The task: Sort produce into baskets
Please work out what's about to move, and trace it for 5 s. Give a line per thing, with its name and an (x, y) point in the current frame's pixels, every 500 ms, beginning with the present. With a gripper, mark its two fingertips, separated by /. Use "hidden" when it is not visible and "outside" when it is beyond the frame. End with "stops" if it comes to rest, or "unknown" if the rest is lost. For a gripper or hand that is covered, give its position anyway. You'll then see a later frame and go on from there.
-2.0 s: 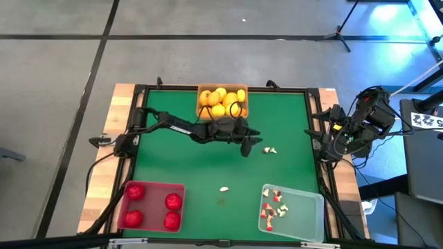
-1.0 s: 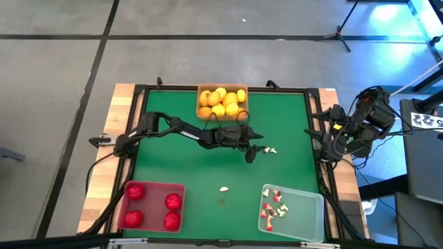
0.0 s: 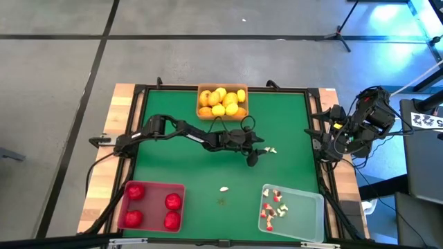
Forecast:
garlic clove: (267, 149) (267, 149) (267, 149) (267, 149) (267, 149) (271, 144) (281, 165) (281, 180) (278, 194) (275, 205) (275, 205)
robot's left gripper: (265, 142)/(267, 151) (267, 147)/(269, 157) (270, 146)/(271, 157) (267, 148)/(268, 155) (267, 149)/(268, 152) (272, 145)/(272, 148) (283, 164)/(282, 168) (284, 186)/(283, 190) (285, 196)/(285, 200) (285, 181)/(287, 191) (283, 146)/(286, 156)

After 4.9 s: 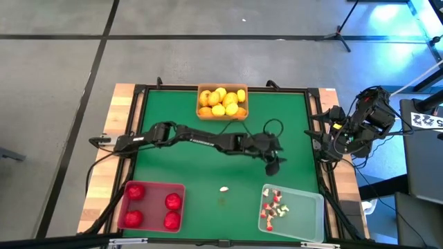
garlic clove: hidden hidden (273, 150) hidden hidden (280, 150) (287, 178) hidden hidden (266, 201) (266, 201)
robot's left gripper: (284, 152)/(287, 161) (281, 141)/(284, 149) (277, 146)/(280, 154) (275, 152)/(277, 159) (276, 155)/(277, 158) (281, 148)/(282, 151) (296, 177)/(296, 180) (294, 194)/(294, 199) (294, 190)/(294, 202) (289, 178)/(288, 190) (238, 147)/(238, 158)

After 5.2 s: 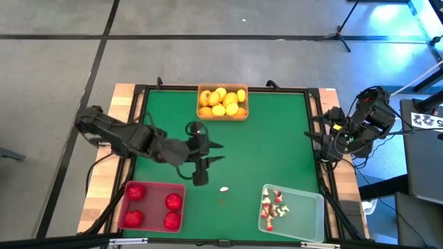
garlic clove: (224, 189) (224, 189) (224, 189) (224, 189) (224, 189) (224, 189) (224, 189) (224, 189) (226, 189) (246, 186) (272, 181)
robot's left gripper: (224, 146)/(225, 155) (213, 153)/(216, 159) (220, 165)/(222, 170) (230, 185)/(231, 191) (232, 185)/(234, 194) (226, 182)/(226, 195) (228, 183)/(228, 195) (224, 188)/(224, 196) (225, 189)/(226, 191) (250, 184)/(250, 187) (274, 177)/(274, 180)

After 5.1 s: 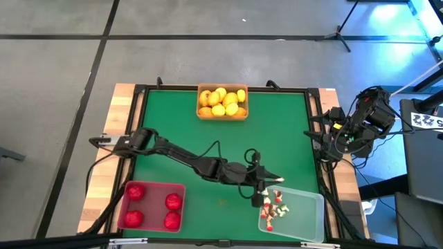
garlic clove: (279, 180) (284, 187) (283, 188) (277, 197) (274, 202) stops
robot's left gripper: (280, 179)/(280, 182) (285, 186)/(286, 189) (285, 187)/(285, 190) (282, 197)/(282, 203) (279, 196)/(278, 206) (252, 200)/(251, 209) (229, 217)/(229, 227) (223, 201)/(224, 211) (225, 195)/(226, 203) (223, 199)/(223, 208) (223, 200)/(223, 204)

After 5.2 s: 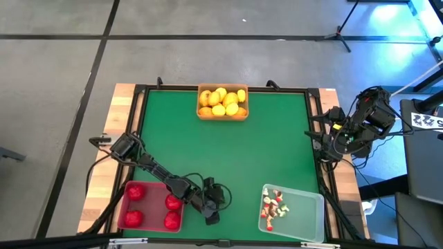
robot's left gripper: (223, 202)/(223, 202) (228, 205)/(228, 205) (190, 202)/(190, 202) (155, 208)/(155, 208) (149, 212)/(151, 214) (150, 205)/(155, 214) (151, 191)/(157, 198) (161, 188)/(167, 194) (162, 179)/(169, 184) (166, 176)/(173, 180) (174, 180)/(180, 184)

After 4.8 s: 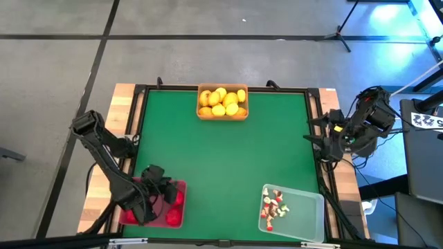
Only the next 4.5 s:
robot's left gripper: (172, 178)/(178, 182) (174, 182)/(179, 187) (171, 186)/(176, 191) (170, 187)/(174, 193) (170, 187)/(175, 192) (171, 187)/(175, 192) (171, 182)/(175, 188) (168, 184)/(172, 189) (168, 183)/(173, 188) (171, 184)/(176, 189)
robot's right gripper: (303, 136)/(307, 122) (281, 163)/(284, 144) (229, 186)/(226, 166) (196, 204)/(192, 182) (183, 206)/(179, 185) (176, 204)/(172, 183) (176, 210)/(172, 189) (176, 203)/(175, 183) (180, 212)/(176, 192) (178, 213)/(174, 193)

